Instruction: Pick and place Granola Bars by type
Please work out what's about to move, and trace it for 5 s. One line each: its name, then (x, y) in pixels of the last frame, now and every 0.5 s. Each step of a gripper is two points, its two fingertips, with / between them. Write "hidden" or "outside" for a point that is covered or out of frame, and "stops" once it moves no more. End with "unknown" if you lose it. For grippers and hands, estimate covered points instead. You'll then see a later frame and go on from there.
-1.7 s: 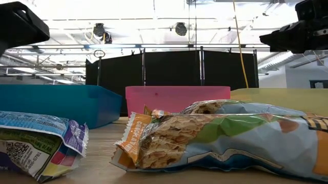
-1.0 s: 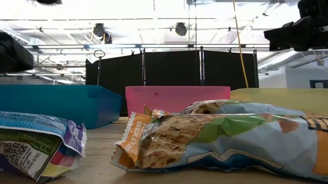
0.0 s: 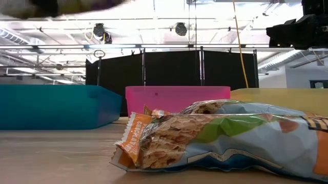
robot's left gripper: (64, 27)/(60, 24) (58, 53)/(58, 54) (49, 99)/(47, 101) outside outside (91, 21)/(91, 21) (92, 33)/(92, 33) (97, 52)/(97, 52) (98, 45)/(98, 45) (82, 24)/(82, 24) (76, 19)/(76, 19)
robot's right gripper: (265, 28)/(265, 28) (264, 28)/(264, 28) (264, 28)/(264, 28) (265, 30)/(265, 30) (264, 29)/(264, 29) (264, 28)/(264, 28) (255, 11)/(255, 11) (225, 31)/(225, 31) (233, 13)/(233, 13) (256, 13)/(256, 13) (306, 36)/(306, 36)

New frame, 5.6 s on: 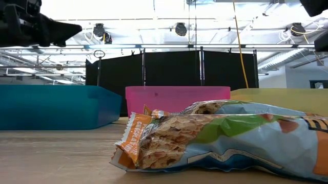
granola bar with pink ends: hidden hidden hidden (307, 27) (262, 63) hidden hidden hidden hidden hidden hidden
robot's left gripper: (81, 28)/(80, 28) (82, 30)/(80, 30) (82, 33)/(81, 33) (82, 33)/(81, 33) (82, 33)/(81, 33) (82, 33)/(81, 33) (82, 32)/(81, 32) (82, 28)/(81, 28) (85, 36)/(84, 36) (108, 23)/(107, 22) (178, 35)/(177, 32)
robot's right gripper: outside outside outside outside/(326, 51) (237, 61)/(236, 61) (259, 107)/(257, 107) (236, 77)/(233, 78) (238, 17)/(237, 18) (247, 36)/(247, 36) (248, 51)/(248, 51) (248, 50)/(248, 50)

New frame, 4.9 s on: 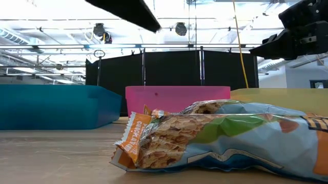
orange and light blue granola bar: (202, 124) (202, 124) (202, 124) (203, 95) (184, 60) hidden hidden hidden hidden hidden hidden
robot's left gripper: (163, 30)/(160, 29) (187, 93)/(183, 97) (186, 126)/(186, 137) (196, 99)/(196, 100) (180, 54)/(180, 54) (171, 102)/(172, 102) (174, 47)/(174, 45) outside (90, 34)/(90, 34) (92, 29)/(90, 27) (91, 30)/(89, 28)
robot's right gripper: (248, 50)/(248, 50) (247, 49)/(247, 49) (246, 42)/(246, 42) (246, 42)/(246, 42) (246, 42)/(246, 42) (246, 42)/(246, 42) (246, 42)/(246, 42) (246, 41)/(246, 41) (242, 39)/(242, 39) (223, 24)/(223, 24) (225, 30)/(225, 30)

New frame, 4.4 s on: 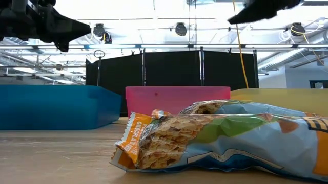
orange and light blue granola bar: hidden hidden hidden hidden hidden hidden (183, 77) (167, 78) hidden hidden hidden
orange and light blue granola bar: (240, 121) (240, 121) (240, 121) (240, 121) (240, 121) (241, 121) (241, 123) (240, 127) stops
robot's right gripper: (226, 23)/(226, 23) (223, 25)/(223, 25) (244, 68)/(223, 70) (248, 100)/(223, 99) (251, 115)/(227, 113) (239, 147)/(220, 141) (190, 41)/(188, 42) (172, 73)/(172, 74) (175, 109)/(175, 109) (181, 92)/(181, 93) outside

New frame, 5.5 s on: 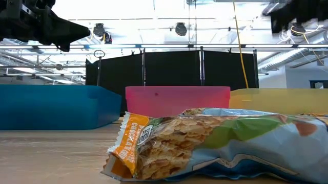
orange and light blue granola bar: (240, 128) (240, 128) (240, 128) (240, 128) (240, 129) (224, 127) (198, 82) hidden hidden hidden hidden
robot's left gripper: (91, 31)/(89, 29) (91, 34)/(90, 32) (99, 21)/(98, 18) (191, 16)/(192, 7) (216, 97)/(231, 99) (202, 141)/(211, 148) (200, 53)/(200, 53) (169, 66)/(169, 66) (170, 96)/(171, 96) (171, 50)/(169, 49) (101, 43)/(100, 43)
robot's right gripper: (258, 9)/(258, 9) (262, 27)/(262, 27) (258, 48)/(258, 48) (261, 46)/(261, 46) (261, 45)/(261, 45) (261, 44)/(261, 44) (261, 44)/(261, 44) (260, 43)/(260, 43) stops

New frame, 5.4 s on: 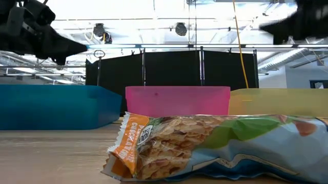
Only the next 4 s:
orange and light blue granola bar: (233, 148) (233, 148) (233, 148) (233, 148) (233, 148) (215, 146) hidden (167, 36) hidden
robot's left gripper: (87, 47)/(87, 47) (88, 57)/(88, 57) (90, 51)/(89, 50) (90, 42)/(89, 41) (89, 53)/(88, 52) stops
robot's right gripper: (256, 28)/(256, 28) outside outside (270, 24)/(220, 52) outside/(264, 125) (307, 171)/(251, 156) outside (178, 80)/(177, 80) (180, 96)/(180, 97)

